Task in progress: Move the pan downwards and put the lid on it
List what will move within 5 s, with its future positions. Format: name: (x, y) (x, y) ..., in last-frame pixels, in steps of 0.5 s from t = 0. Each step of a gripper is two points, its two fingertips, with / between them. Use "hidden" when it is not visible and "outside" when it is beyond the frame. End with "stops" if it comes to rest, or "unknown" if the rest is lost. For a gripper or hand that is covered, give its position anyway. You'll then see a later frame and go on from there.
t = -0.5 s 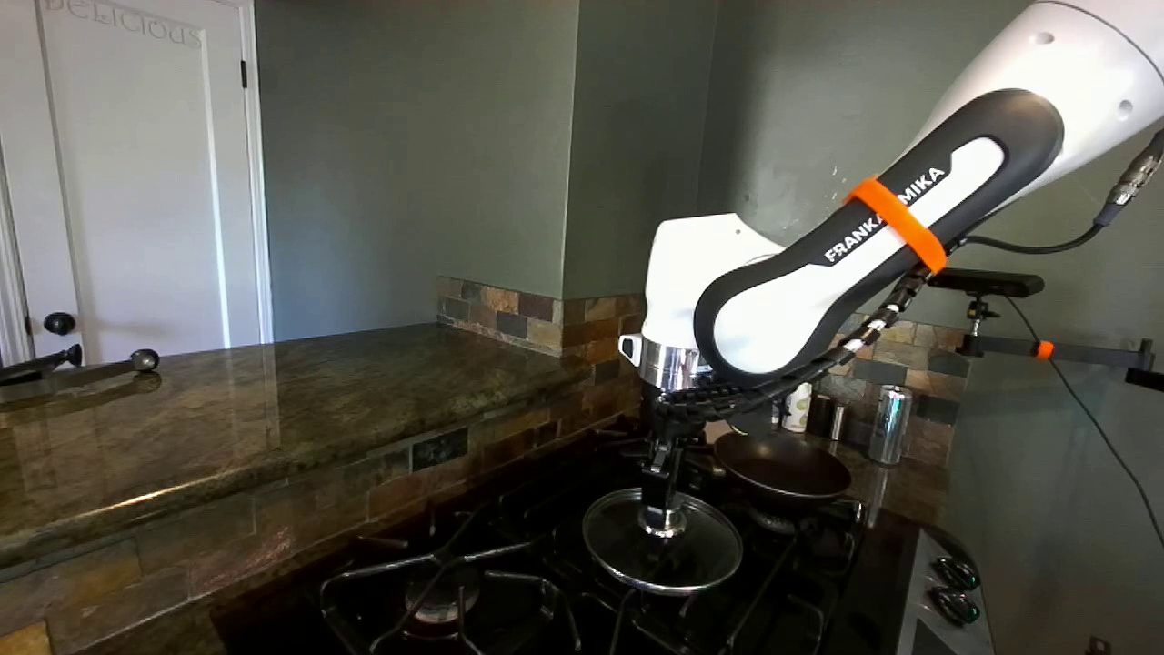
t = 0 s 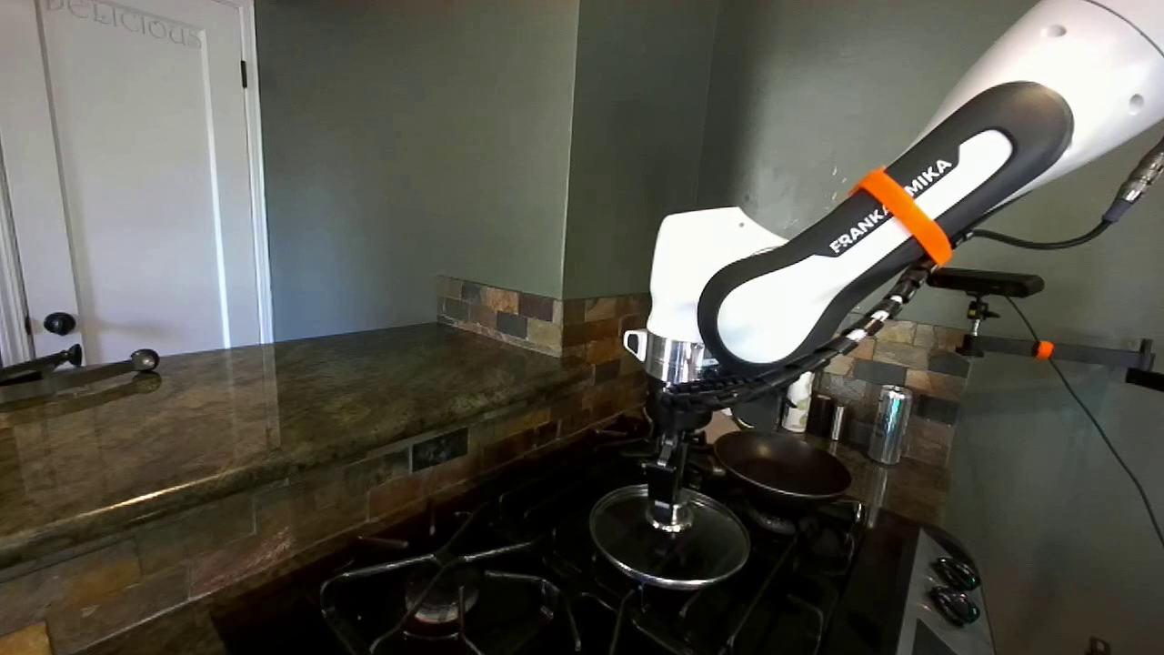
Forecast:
glass lid with metal knob: (669, 535) (691, 523) (713, 511) (735, 500) (758, 488) (774, 476) (780, 469) (785, 469) (787, 463) (788, 453) (789, 449)
gripper: (672, 497)/(664, 519) (691, 487)/(684, 508) (716, 474)/(709, 494) (736, 464)/(727, 481) (762, 455)/(752, 470) (779, 448)/(768, 461) (785, 439)/(774, 451) (788, 443)/(777, 456) (795, 435)/(783, 446) (793, 425)/(779, 435) (797, 423)/(782, 433)

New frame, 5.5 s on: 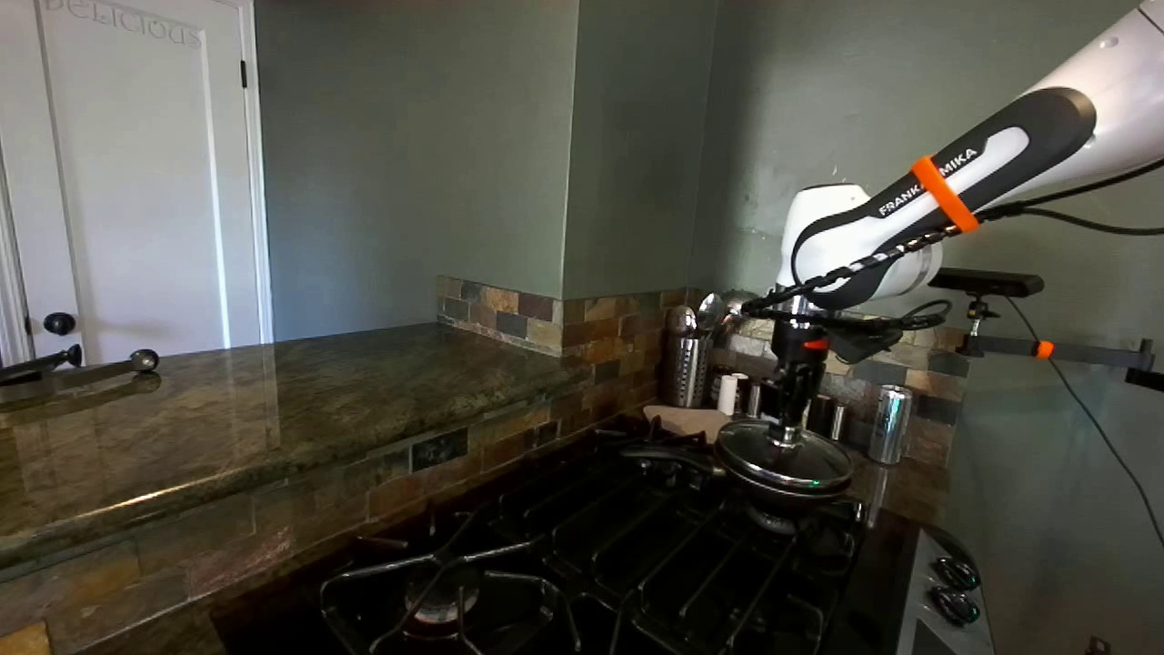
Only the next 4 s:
gripper: (793, 428)/(778, 437) (794, 433)/(778, 443) (792, 432)/(776, 441) (791, 435)/(775, 444) (791, 437)/(774, 446) (793, 433)/(771, 446) (795, 417)/(763, 434) (796, 403)/(764, 418) (815, 385)/(781, 399)

